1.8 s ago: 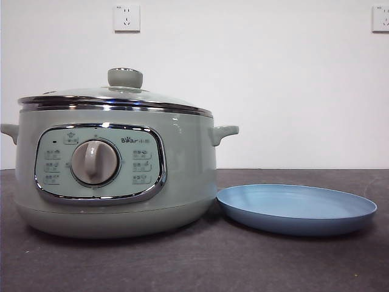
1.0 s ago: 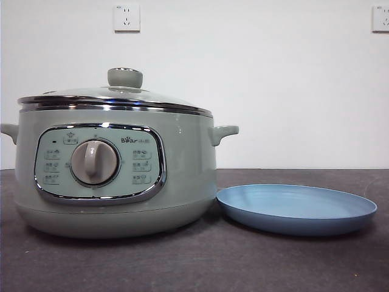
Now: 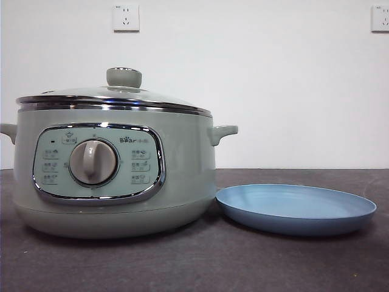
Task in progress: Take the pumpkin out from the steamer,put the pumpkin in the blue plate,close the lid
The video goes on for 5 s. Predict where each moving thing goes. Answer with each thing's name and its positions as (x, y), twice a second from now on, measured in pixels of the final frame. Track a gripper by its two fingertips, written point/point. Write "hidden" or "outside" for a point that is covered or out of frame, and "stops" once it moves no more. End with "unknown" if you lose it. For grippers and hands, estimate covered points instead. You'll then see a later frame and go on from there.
glass steamer lid with knob: (117, 97) (117, 97) (117, 97) (117, 97) (117, 97) (117, 97) (117, 97) (117, 97) (117, 97) (108, 66) (87, 16)
left gripper: outside outside outside outside (28, 14)/(58, 0) (87, 21)/(120, 1) (105, 70)/(141, 59) (108, 86)/(141, 82) (109, 85)/(140, 83) (101, 50)/(131, 47) outside

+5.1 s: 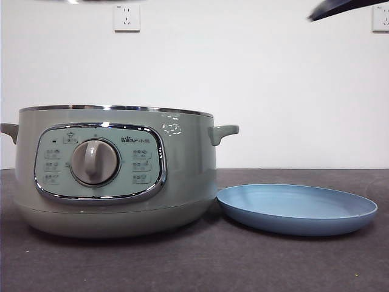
glass steamer lid with knob: (79, 0) hidden hidden hidden hidden hidden hidden (43, 0) (45, 0) (46, 0) (54, 0)
orange pumpkin: hidden hidden hidden hidden (146, 75) (248, 35) (348, 34) (304, 116) (296, 184) (295, 194) (296, 194)
right gripper: (267, 0)/(309, 19) (178, 1)/(228, 47) (98, 52)/(159, 73) (87, 156)/(146, 158) (113, 95)/(167, 97) (223, 35)/(276, 34) (320, 41)/(378, 36) (277, 117)/(333, 116) (269, 188)/(324, 184) (268, 201)/(326, 195) (268, 186)/(324, 185)

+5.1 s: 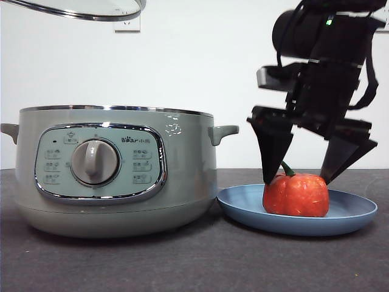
glass steamer lid with knob: (55, 0) (74, 26) (91, 63) (108, 78) (121, 99) stops
left gripper: outside outside (84, 43)/(115, 43) (101, 62)/(131, 60) (113, 81)/(143, 78) (108, 64)/(139, 58) outside outside outside outside outside
right gripper: (267, 184)/(324, 184) (275, 109)/(332, 119) (293, 25)/(351, 46) (306, 0)/(364, 26) (307, 1)/(365, 28) (307, 2)/(366, 29) outside outside outside outside outside

